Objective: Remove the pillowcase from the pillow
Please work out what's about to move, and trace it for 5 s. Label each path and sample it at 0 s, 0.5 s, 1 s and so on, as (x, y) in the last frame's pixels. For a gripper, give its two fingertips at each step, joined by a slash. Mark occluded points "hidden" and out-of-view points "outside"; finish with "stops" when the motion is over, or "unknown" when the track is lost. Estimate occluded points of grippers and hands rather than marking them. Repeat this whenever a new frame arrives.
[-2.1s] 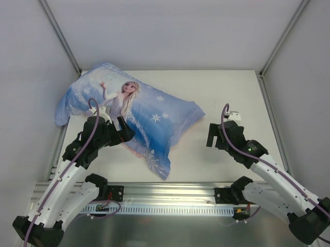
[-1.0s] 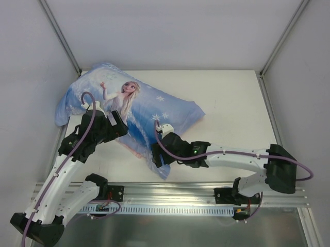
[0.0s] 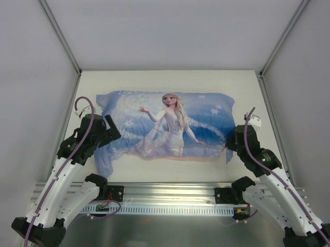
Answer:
blue and pink printed pillowcase: (163, 127) (162, 127) (163, 124) (163, 127) (165, 146) (162, 142) (165, 121) (172, 115) (164, 118) (157, 117) (155, 117)
white pillow: (165, 125) (165, 125) (164, 123) (165, 127) (165, 147) (163, 143) (166, 119) (171, 112) (161, 115) (154, 114) (153, 114)
robot's left gripper: (100, 140)/(118, 132) (108, 153)/(110, 151) (105, 130)/(105, 130) (107, 130)/(107, 130) (75, 116)/(76, 116) (86, 102)/(87, 102) (92, 92)/(111, 83) (96, 109)/(115, 102) (141, 114)/(159, 117) (162, 115)/(181, 123) (176, 114)/(182, 117)
robot's right gripper: (229, 138)/(229, 138) (231, 138)/(231, 138) (216, 142)/(231, 147) (221, 146)/(221, 146) (257, 124)/(257, 124) (241, 116)/(241, 116) (225, 99)/(244, 104) (217, 119)/(233, 124) (189, 141)/(189, 141) (201, 132)/(217, 136) (204, 126)/(220, 133)

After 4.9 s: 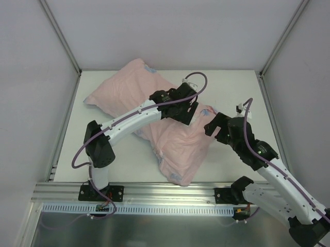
blue and pink printed pillowcase: (156, 117) (155, 117) (155, 118) (155, 119) (154, 119) (150, 120) (151, 120) (152, 122) (149, 121) stops
white pillow: (153, 114) (152, 114) (152, 114) (153, 114) (151, 114) (147, 114) (147, 114) (147, 115) (146, 114) stops
robot's left gripper: (173, 114)/(187, 121) (172, 110)/(172, 110) (168, 107)/(168, 107) (152, 100)/(152, 100) (138, 101)/(139, 101) (139, 105)/(139, 105) (139, 107)/(140, 107) (136, 107)/(140, 106) (171, 108)/(190, 116) (178, 117)/(193, 123) (180, 126)/(195, 129)
robot's right gripper: (206, 126)/(221, 133) (192, 120)/(207, 127) (199, 125)/(202, 127) (204, 140)/(204, 140) (202, 143)/(202, 143) (195, 124)/(210, 127) (202, 127)/(206, 128) (206, 133)/(206, 133) stops

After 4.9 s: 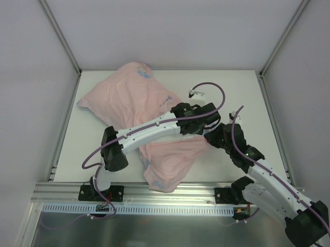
blue and pink printed pillowcase: (147, 121) (147, 121) (147, 120) (146, 121) (145, 123) (143, 127) (142, 127) (141, 129) (138, 128) (135, 126) (129, 122)
white pillow: (145, 113) (145, 113) (145, 112) (144, 114) (144, 118) (144, 122) (143, 122) (142, 123) (139, 120) (137, 117) (131, 113)
robot's left gripper: (179, 124)/(194, 128) (177, 123)/(193, 125) (182, 127)/(183, 127) (177, 124)/(178, 124) (177, 125)/(177, 125) (172, 127)/(173, 127) (172, 127)/(173, 127) (172, 125)/(173, 125) (174, 115)/(174, 115) (173, 112)/(174, 112) (168, 108)/(168, 108)
robot's right gripper: (205, 135)/(205, 135) (205, 136)/(205, 136) (205, 137)/(205, 137) (207, 133)/(207, 133) (213, 123)/(213, 123) (215, 122)/(215, 122) (217, 113)/(217, 113) (209, 127)/(209, 127) (205, 130)/(218, 134) (178, 154)/(192, 153) (171, 162)/(172, 162)

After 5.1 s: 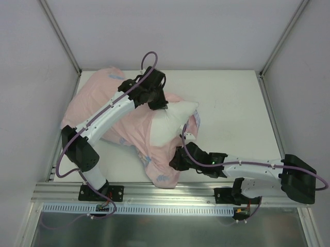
blue and pink printed pillowcase: (128, 121) (123, 117) (123, 117) (118, 119) (116, 117) (115, 115) (115, 115) (119, 115) stops
white pillow: (130, 112) (124, 107) (123, 109) (119, 109) (116, 108) (115, 108) (115, 108) (120, 107) (123, 108) stops
robot's left gripper: (166, 107)/(167, 106) (156, 94)/(157, 94) (152, 90)/(153, 90) (147, 84)/(147, 84) (148, 95)/(151, 93) (163, 104)/(178, 107) (163, 114)/(173, 122) (166, 112)/(167, 112) (168, 109)/(168, 109) (168, 106)/(169, 107) (165, 102)/(166, 102)
robot's right gripper: (169, 164)/(171, 164) (172, 168)/(172, 168) (179, 167)/(179, 167) (163, 177)/(163, 177) (178, 175)/(193, 172) (194, 145)/(209, 148) (196, 147)/(211, 150) (190, 150)/(205, 152) (174, 146)/(188, 145) (159, 154)/(166, 151) (163, 152)/(163, 152)

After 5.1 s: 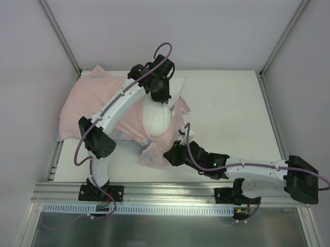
blue and pink printed pillowcase: (119, 114) (117, 117) (110, 120) (110, 118) (121, 125) (126, 126) (132, 125) (151, 125) (159, 128) (162, 130) (164, 129)
white pillow: (123, 108) (123, 111) (119, 111) (121, 110) (136, 123) (141, 123) (145, 124) (177, 119) (191, 122) (194, 118) (196, 115)
robot's left gripper: (166, 101)/(166, 101) (164, 98)/(164, 98) (157, 91)/(157, 91) (156, 85)/(157, 85) (183, 109)/(201, 109) (135, 95)/(155, 91) (128, 128)/(130, 127) (131, 116)/(131, 116) (114, 121)/(131, 114) (118, 149)/(134, 142) (132, 145)/(133, 145)
robot's right gripper: (164, 155)/(164, 155) (169, 160)/(169, 160) (169, 162)/(169, 162) (179, 154)/(193, 153) (210, 139)/(226, 141) (199, 134)/(215, 135) (184, 137)/(185, 137) (224, 122)/(224, 122) (237, 128)/(237, 128) (237, 119)/(237, 119) (239, 114)/(239, 114)

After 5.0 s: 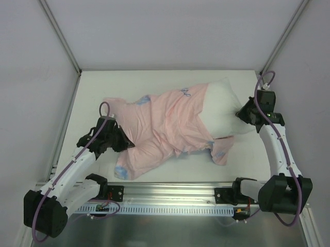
blue and pink printed pillowcase: (164, 129) (169, 123) (163, 121) (162, 129) (162, 129) (164, 138) (165, 140) (166, 139) (167, 139) (168, 140) (164, 136)
white pillow: (196, 115) (203, 117) (201, 119) (201, 124) (202, 125) (199, 130) (200, 131) (200, 129) (201, 129) (207, 132) (207, 132)
robot's left gripper: (132, 145)/(132, 145) (111, 128)/(111, 128) (96, 113)/(97, 112) (91, 125)/(91, 124) (87, 107)/(87, 107) (101, 128)/(109, 116) (107, 113)/(120, 102) (110, 111)/(122, 100) (120, 119)/(124, 115) (109, 108)/(109, 108) (90, 103)/(91, 103)
robot's right gripper: (239, 114)/(239, 114) (250, 122)/(250, 122) (248, 123)/(248, 123) (251, 122)/(251, 122) (253, 121)/(253, 121) (242, 129)/(249, 140) (231, 105)/(246, 114) (221, 97)/(236, 105) (221, 105)/(221, 105) (236, 108)/(236, 108) (255, 112)/(255, 113)

